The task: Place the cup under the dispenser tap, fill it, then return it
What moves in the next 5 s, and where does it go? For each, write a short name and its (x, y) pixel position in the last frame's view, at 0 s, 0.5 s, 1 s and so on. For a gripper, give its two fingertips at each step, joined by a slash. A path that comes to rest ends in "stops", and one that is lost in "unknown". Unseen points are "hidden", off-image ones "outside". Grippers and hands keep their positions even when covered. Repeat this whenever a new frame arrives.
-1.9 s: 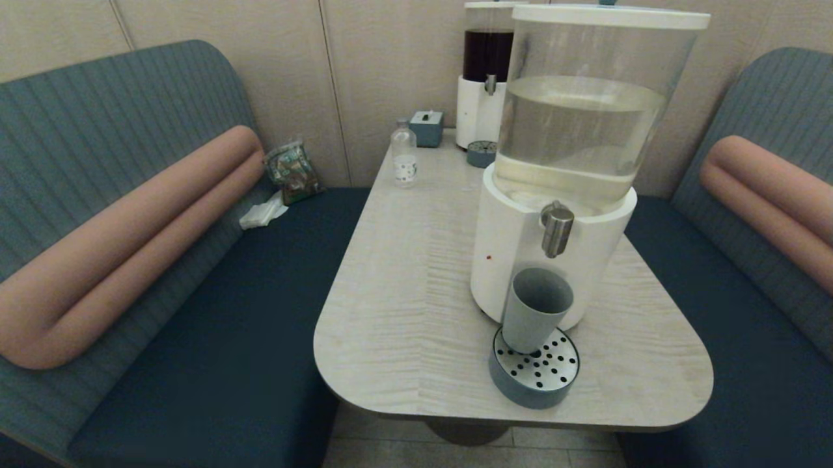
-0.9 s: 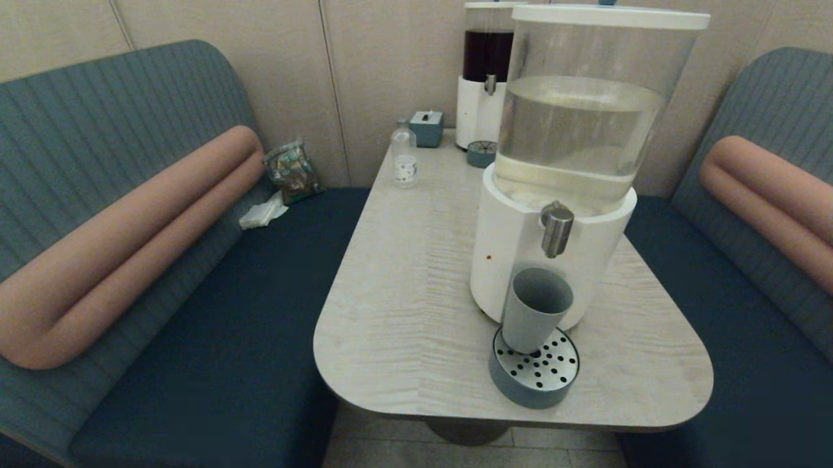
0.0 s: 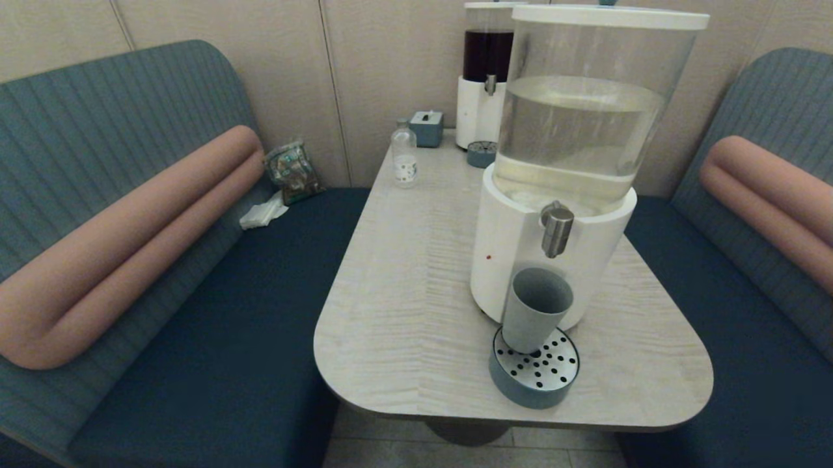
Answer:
robot's left gripper: outside (25, 353)/(26, 353) (205, 204)/(206, 204) (281, 268)/(282, 269) (333, 238)/(334, 239) (354, 246)/(354, 247) (372, 240)/(381, 252) (438, 252)/(464, 286) (471, 275)/(504, 320) (486, 262)/(525, 307) (504, 264)/(546, 311)

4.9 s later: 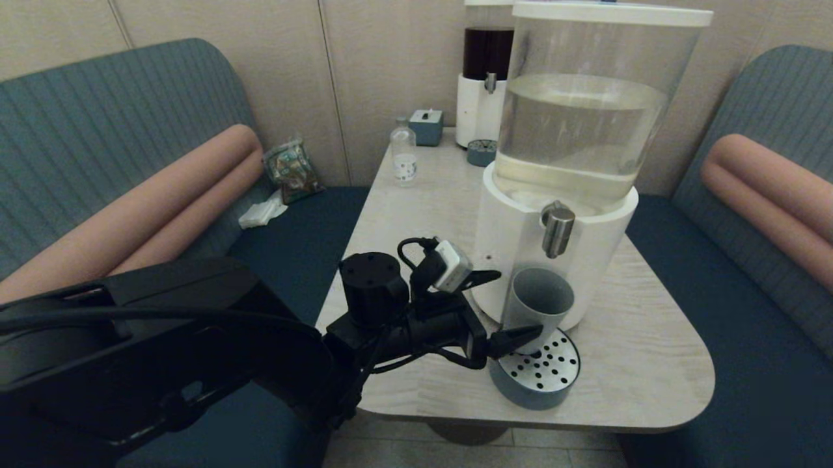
gray plastic cup: (536, 309) (537, 309) (539, 312) (543, 319) (526, 327) (481, 325) (446, 308) (410, 290) (390, 279) stops
robot's left gripper: (502, 263)/(543, 310) (523, 272)/(568, 321) (529, 274)/(576, 322) (535, 282)/(565, 310) (525, 293)/(555, 322) (463, 290)/(493, 316) (386, 251)/(412, 265) (391, 249)/(414, 259) (390, 269)/(412, 278) (384, 267)/(415, 280) (367, 276)/(405, 292)

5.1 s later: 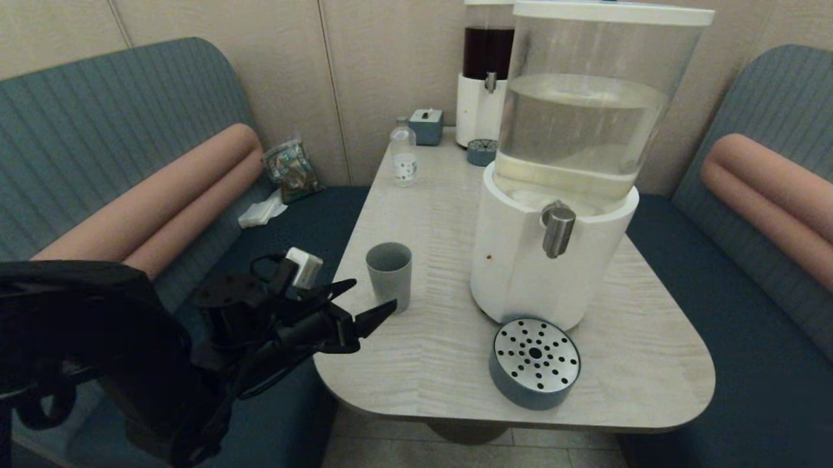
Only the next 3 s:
robot's left gripper: (363, 278)/(402, 295) (320, 268)/(343, 277) (113, 231)/(114, 230) outside outside outside outside

